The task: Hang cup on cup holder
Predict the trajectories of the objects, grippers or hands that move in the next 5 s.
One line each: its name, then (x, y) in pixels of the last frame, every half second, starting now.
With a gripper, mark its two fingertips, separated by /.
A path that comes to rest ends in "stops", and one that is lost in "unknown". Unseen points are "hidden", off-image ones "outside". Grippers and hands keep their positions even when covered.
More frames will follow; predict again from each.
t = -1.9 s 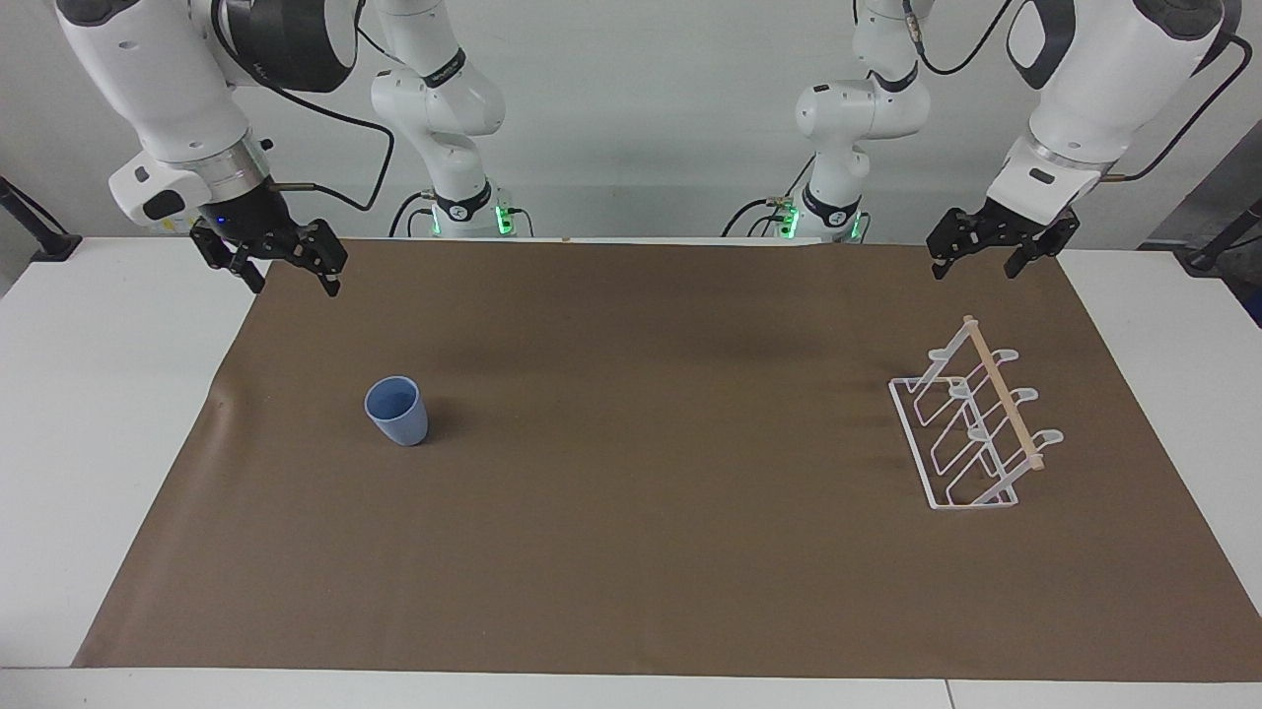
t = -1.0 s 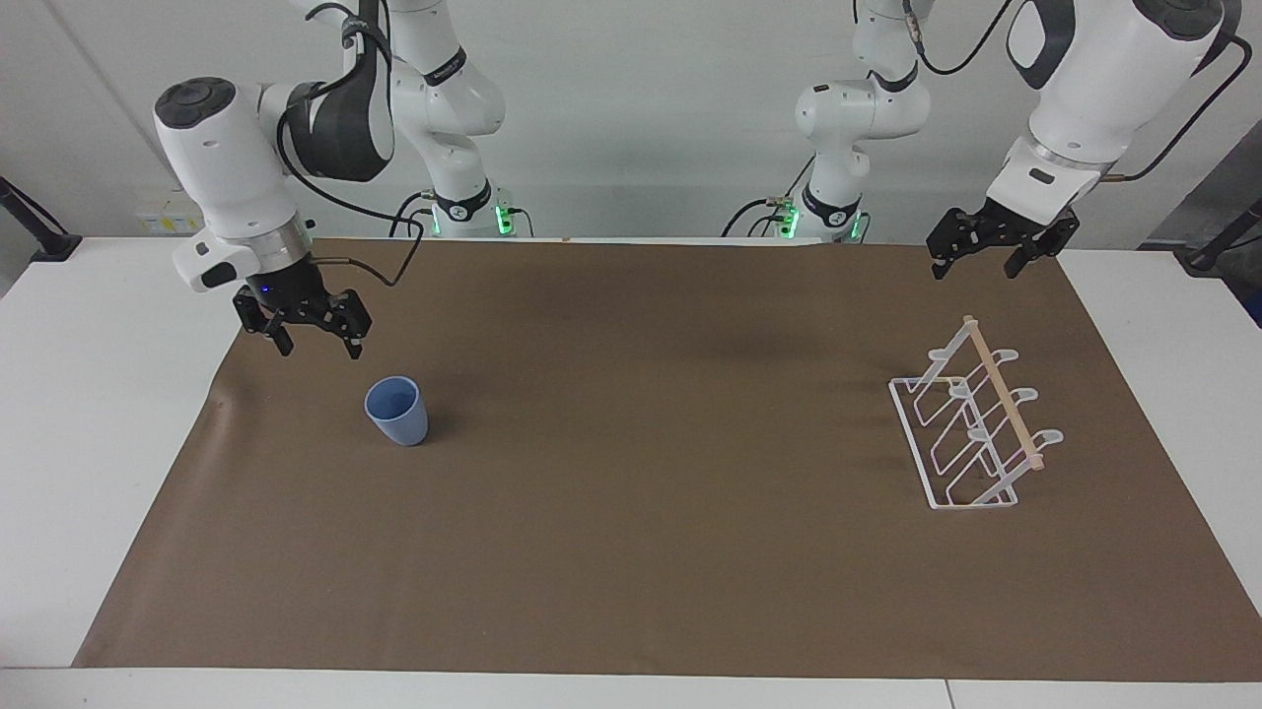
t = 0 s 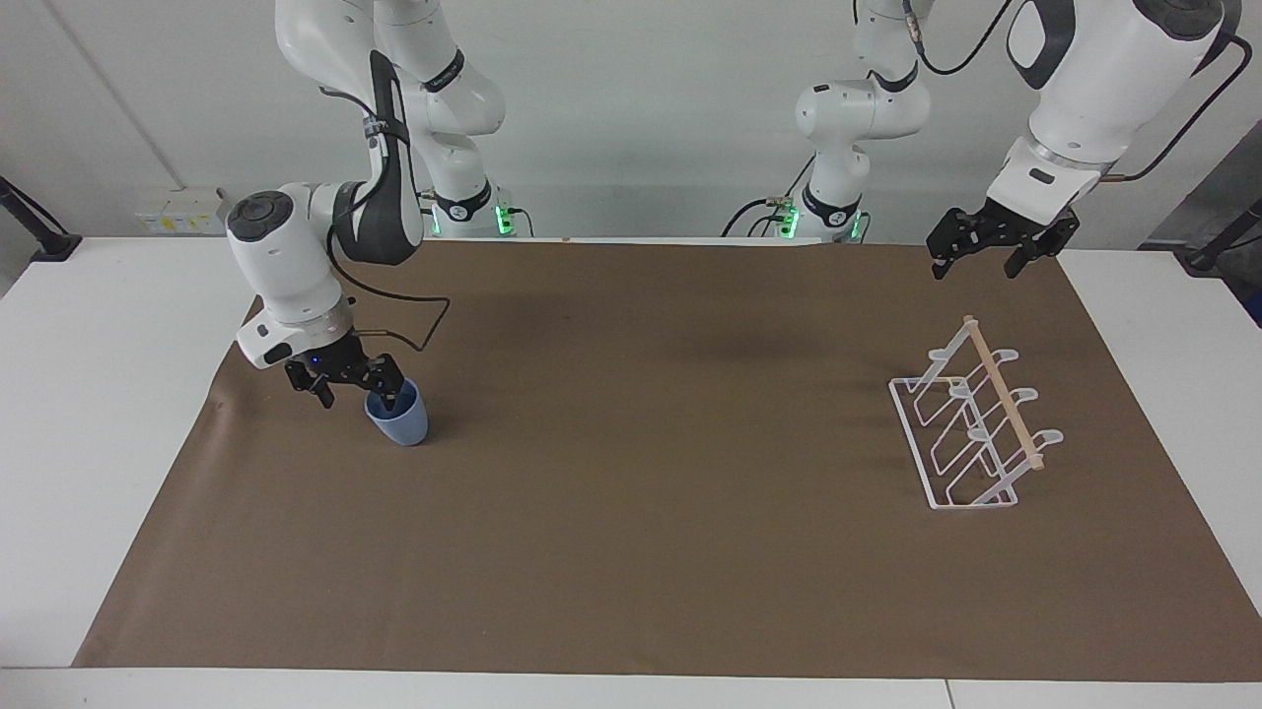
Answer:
blue cup: (396, 410) (396, 410) (395, 411) (383, 401) (376, 364) (396, 313) (451, 294) (567, 278) (645, 240) (674, 219) (678, 217)
robot's left gripper: (942, 273)/(1010, 270) (942, 273)/(1010, 270) (942, 273)/(1010, 270) (938, 272)/(1005, 270) (925, 274)/(986, 268) (880, 270)/(910, 247) (852, 281)/(848, 241) (747, 278)/(736, 233) (690, 268)/(683, 224) (690, 269)/(679, 226) (683, 266)/(675, 234)
robot's right gripper: (332, 405)/(389, 407) (345, 411)/(397, 412) (367, 416)/(380, 416) (368, 413)/(371, 414) (354, 377)/(357, 377) (371, 313)/(374, 313) (429, 311)/(432, 309) (540, 304)/(543, 302) (628, 265)/(630, 263) (661, 245)/(663, 242) (660, 245)/(663, 242)

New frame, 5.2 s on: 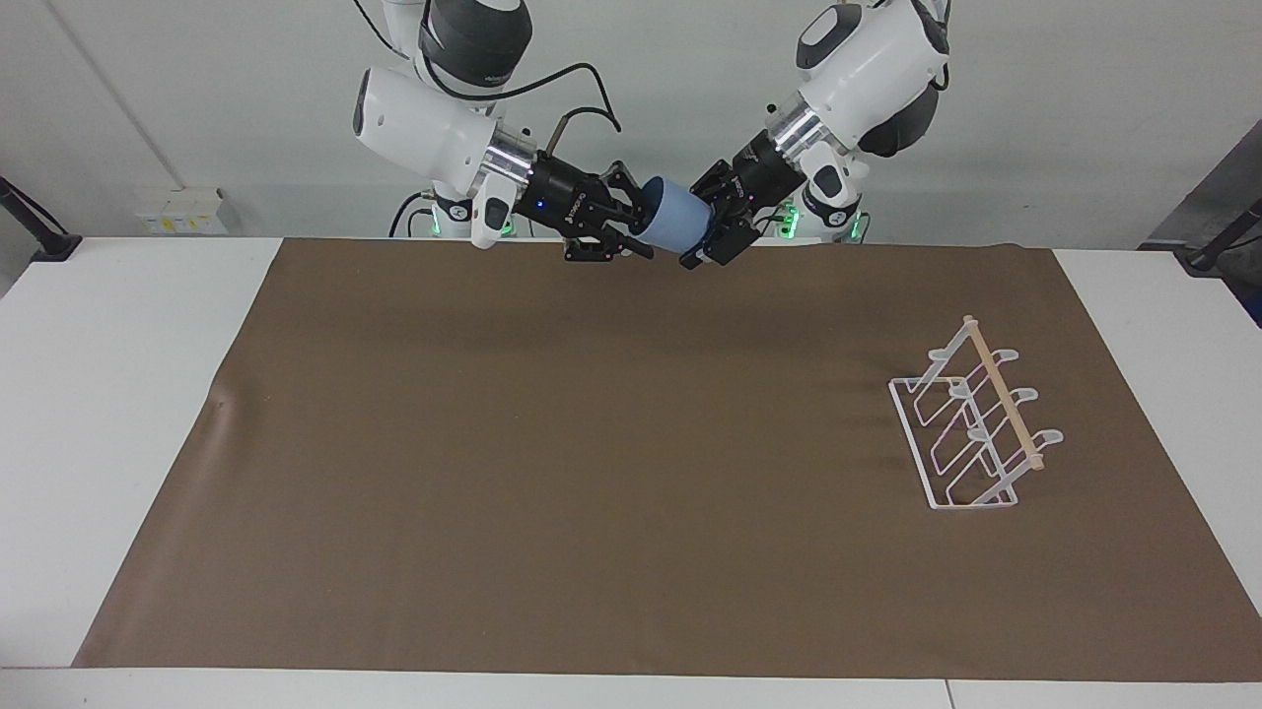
blue cup: (678, 217) (688, 228) (759, 270) (859, 297) (934, 311) (967, 342) (997, 374) (1002, 388) (1007, 398) (1000, 404) (1002, 408)
robot's left gripper: (684, 267)/(676, 235) (697, 276)/(690, 245) (777, 311)/(771, 282) (883, 335)/(889, 308) (961, 344)/(978, 314) (1000, 388)/(1025, 353) (1022, 406)/(1048, 372) (1028, 422)/(1054, 389) (1032, 432)/(1059, 400) (1024, 438)/(1052, 407) (1024, 442)/(1051, 411)
robot's right gripper: (653, 253)/(664, 238) (604, 294)/(647, 245) (482, 351)/(545, 322) (345, 321)/(415, 312) (294, 274)/(365, 274) (289, 266)/(358, 268) (279, 261)/(349, 263) stops

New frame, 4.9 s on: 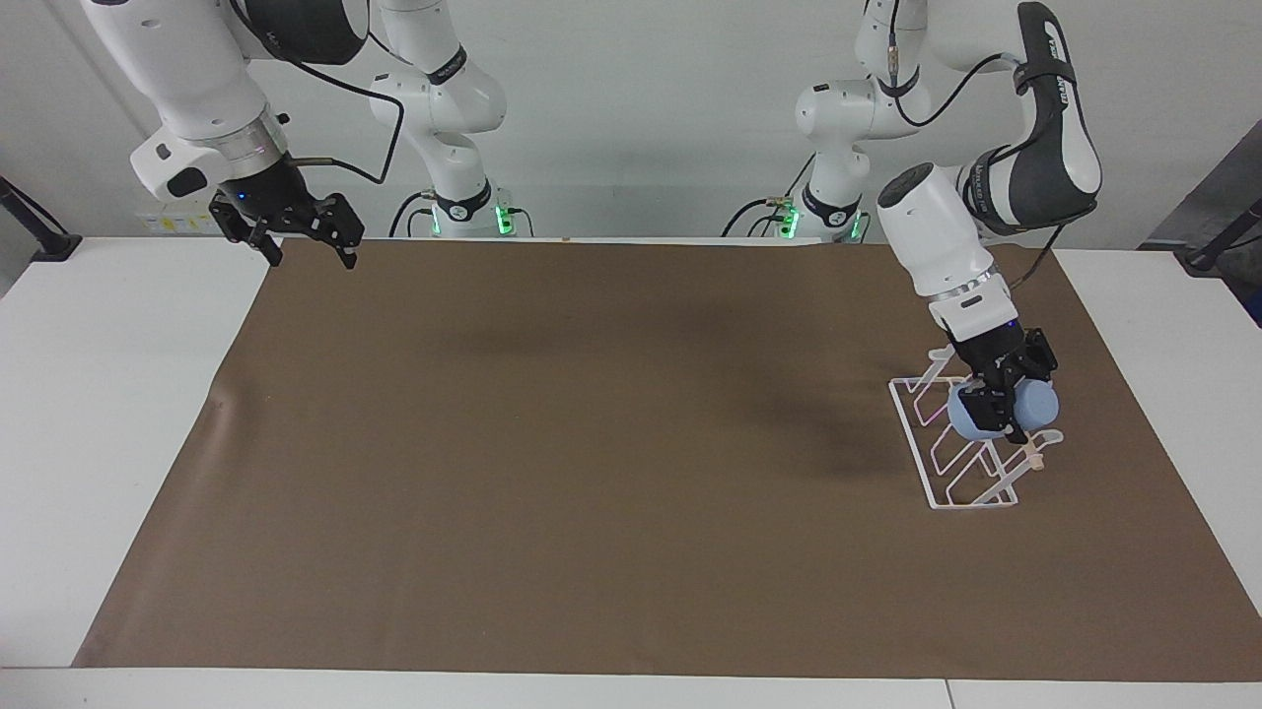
blue cup: (1002, 408) (1002, 414) (1008, 417) (1006, 420) (978, 437) (954, 454) stops
robot's left gripper: (1025, 442)/(1052, 411) (1025, 447)/(1052, 416) (1028, 450)/(1055, 418) (1029, 454)/(1057, 422) (1019, 456)/(1056, 415) (1023, 456)/(1063, 413) (1020, 457)/(1049, 414) (1015, 404)/(1048, 369) (991, 340)/(1051, 322) (964, 293)/(1034, 290) (947, 292)/(1014, 291)

